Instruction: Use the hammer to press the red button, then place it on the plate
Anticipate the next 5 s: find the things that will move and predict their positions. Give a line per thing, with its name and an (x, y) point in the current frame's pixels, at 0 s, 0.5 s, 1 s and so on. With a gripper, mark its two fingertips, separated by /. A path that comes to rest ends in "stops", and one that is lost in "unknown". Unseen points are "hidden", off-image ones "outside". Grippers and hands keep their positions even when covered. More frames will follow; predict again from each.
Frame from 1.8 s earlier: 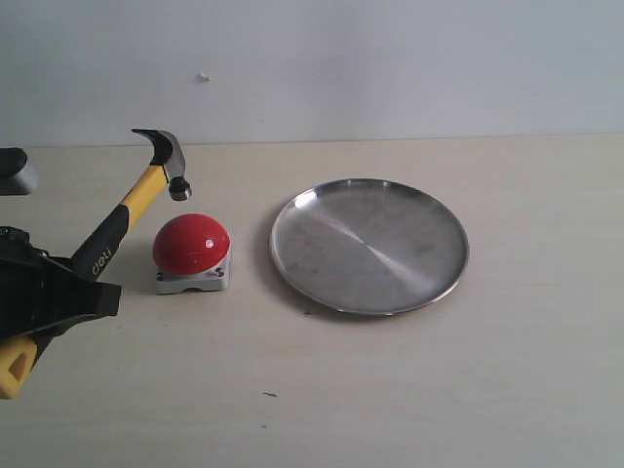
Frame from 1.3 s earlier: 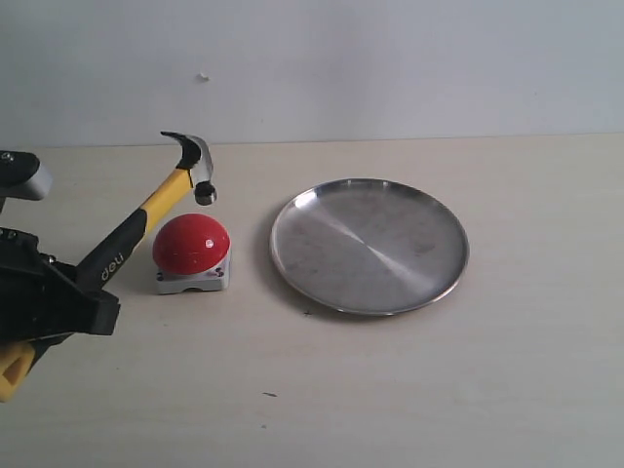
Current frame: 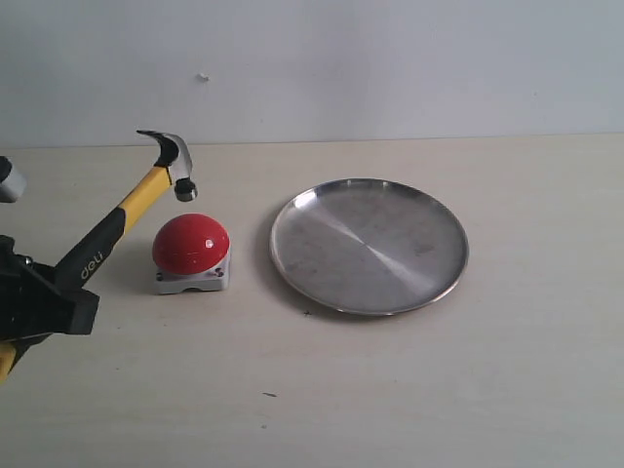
yellow and black claw hammer: (88, 257) (93, 250) (91, 256) (133, 226) (182, 201) (231, 175) (286, 140) (314, 109) (346, 59) (379, 87) (366, 125)
robot's left gripper: (74, 301)/(98, 307) (79, 291)/(103, 296) (78, 299)/(103, 304) (82, 307)/(106, 310) (74, 237)/(99, 236) (238, 227)/(262, 225) (313, 230)/(334, 235) (322, 148)/(344, 143) (355, 92)/(382, 88) (388, 138)/(415, 132) (366, 213)/(383, 200)

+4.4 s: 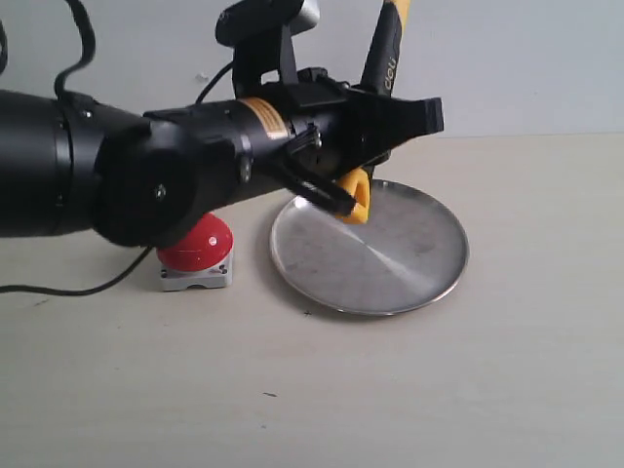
yellow and black claw hammer: (382, 80) (369, 118) (355, 155) (345, 187) (347, 195) (349, 203) (353, 203) (359, 206) (365, 213) (365, 216) (369, 217)
robot's left gripper: (388, 123)/(415, 118) (379, 205)/(397, 194) (367, 213)/(383, 201) (353, 221)/(370, 211) (364, 231)/(380, 221) (359, 239)/(376, 230) (360, 238)/(376, 230) (373, 234)/(389, 226) (373, 250)/(389, 242) (373, 252)/(389, 244) (378, 253)/(394, 244)

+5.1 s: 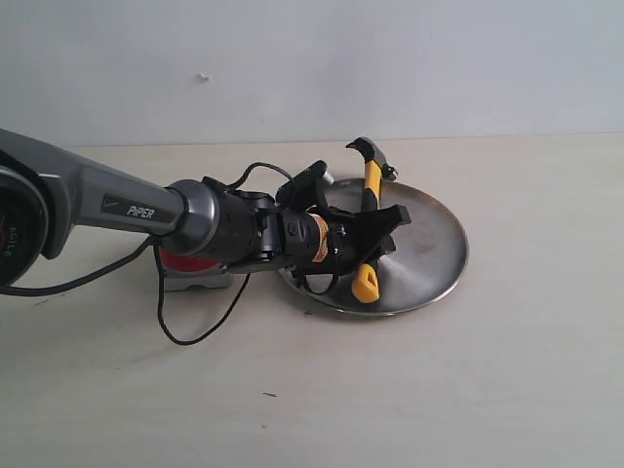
yellow and black claw hammer: (370, 217) (372, 223) (374, 231) stops
robot's left gripper: (378, 253)/(395, 244) (378, 252)/(409, 236) (368, 254)/(398, 238) (344, 156)/(345, 155) (387, 155)/(388, 156) (311, 133)/(312, 133) outside outside outside outside outside

